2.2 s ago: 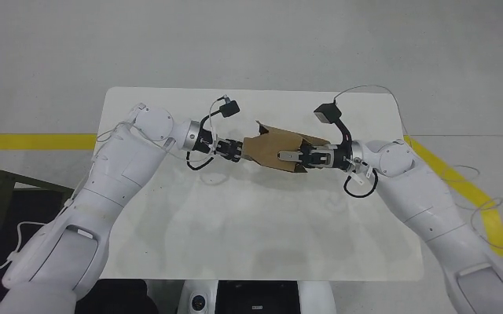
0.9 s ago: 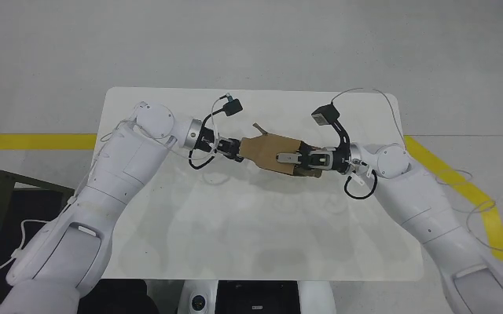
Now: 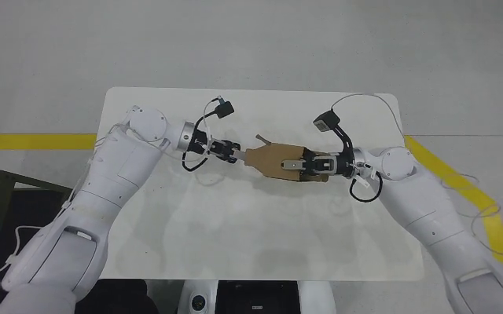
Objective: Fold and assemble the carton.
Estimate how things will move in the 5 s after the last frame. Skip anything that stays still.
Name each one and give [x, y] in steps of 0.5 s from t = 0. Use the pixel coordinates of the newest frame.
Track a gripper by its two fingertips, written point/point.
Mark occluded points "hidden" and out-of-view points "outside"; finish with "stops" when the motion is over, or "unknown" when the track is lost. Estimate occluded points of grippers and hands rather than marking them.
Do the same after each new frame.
brown cardboard carton: [284, 162] [283, 176] [279, 175] [274, 174] [280, 167] [291, 158] [289, 157] [285, 157] [282, 158] stops
robot's left gripper: [239, 155]/[252, 159] [233, 145]/[248, 148] [239, 153]/[254, 159] [242, 156]/[257, 162] [240, 154]/[254, 159] [235, 146]/[249, 153] [236, 148]/[253, 154] [236, 149]/[253, 151] [241, 151]/[257, 155] [249, 153]/[262, 158] [251, 157]/[264, 161]
robot's right gripper: [281, 165]/[281, 165] [280, 180]/[280, 180] [276, 180]/[275, 180] [270, 178]/[270, 178] [277, 169]/[277, 169] [287, 160]/[287, 160] [283, 160]/[283, 160] [278, 161]/[277, 161] [273, 161]/[273, 161] stops

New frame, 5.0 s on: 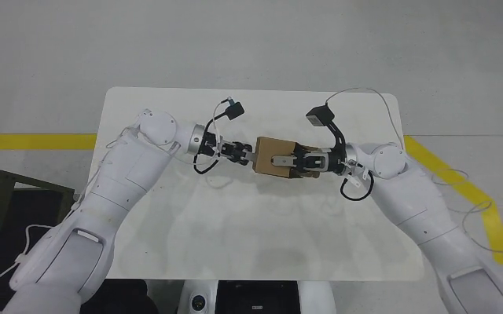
brown cardboard carton: [280, 158] [279, 157] [280, 156] [283, 158] [266, 165] [252, 171] stops
robot's left gripper: [251, 157]/[264, 161] [249, 154]/[259, 155] [254, 157]/[263, 157] [239, 141]/[250, 143] [226, 127]/[239, 143] [211, 129]/[224, 147] [209, 131]/[222, 151] [208, 125]/[227, 153] [208, 128]/[227, 170] [209, 128]/[230, 169] [221, 144]/[239, 187]
robot's right gripper: [271, 161]/[271, 160] [271, 160]/[271, 160] [271, 158]/[271, 158] [272, 160]/[272, 160] [254, 168]/[254, 168] [237, 171]/[241, 172] [249, 164]/[257, 166] [263, 161]/[268, 158] [269, 159]/[269, 159] stops

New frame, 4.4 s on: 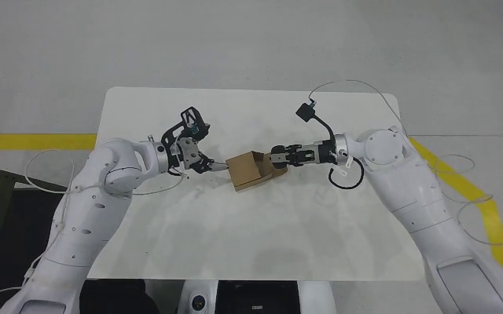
brown cardboard carton: [252, 170] [252, 170] [252, 170] [255, 167] [259, 164] stops
robot's left gripper: [208, 128]/[228, 169] [219, 142]/[237, 185] [225, 154]/[239, 198] [225, 145]/[240, 186] [235, 141]/[245, 183] [241, 140]/[251, 183] stops
robot's right gripper: [269, 159]/[269, 158] [269, 159]/[269, 158] [269, 159]/[269, 158] [269, 159]/[269, 158] [271, 163]/[271, 163] [281, 177]/[281, 177] [278, 170]/[278, 170] [266, 166]/[266, 166] [261, 164]/[261, 164] [277, 159]/[277, 159] [273, 160]/[273, 160]

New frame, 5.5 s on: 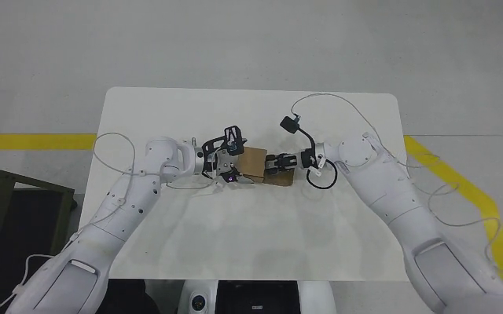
robot's right gripper: [262, 166]/[262, 166] [260, 164]/[260, 164] [276, 158]/[277, 158] [296, 162]/[301, 163] [290, 171]/[297, 172] [279, 170]/[285, 171] [268, 166]/[273, 166] [264, 166]/[267, 166] [267, 167]/[270, 168] [265, 166]/[269, 166] [259, 165]/[265, 164]

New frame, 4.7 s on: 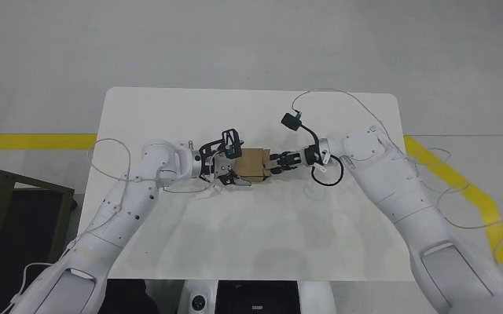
robot's left gripper: [242, 143]/[250, 187] [241, 144]/[250, 188] [243, 145]/[251, 189] [243, 145]/[251, 189] [243, 145]/[252, 189] [238, 141]/[248, 185] [215, 121]/[233, 164] [181, 104]/[209, 139] [145, 77]/[181, 111] [139, 68]/[176, 104] [139, 68]/[176, 104]
robot's right gripper: [264, 166]/[267, 166] [258, 165]/[265, 164] [269, 164]/[274, 163] [269, 170]/[269, 170] [264, 169]/[264, 169] [268, 163]/[269, 163] [279, 151]/[283, 140] [299, 145]/[315, 105] [304, 123]/[332, 80] [307, 116]/[337, 73] [307, 116]/[337, 73]

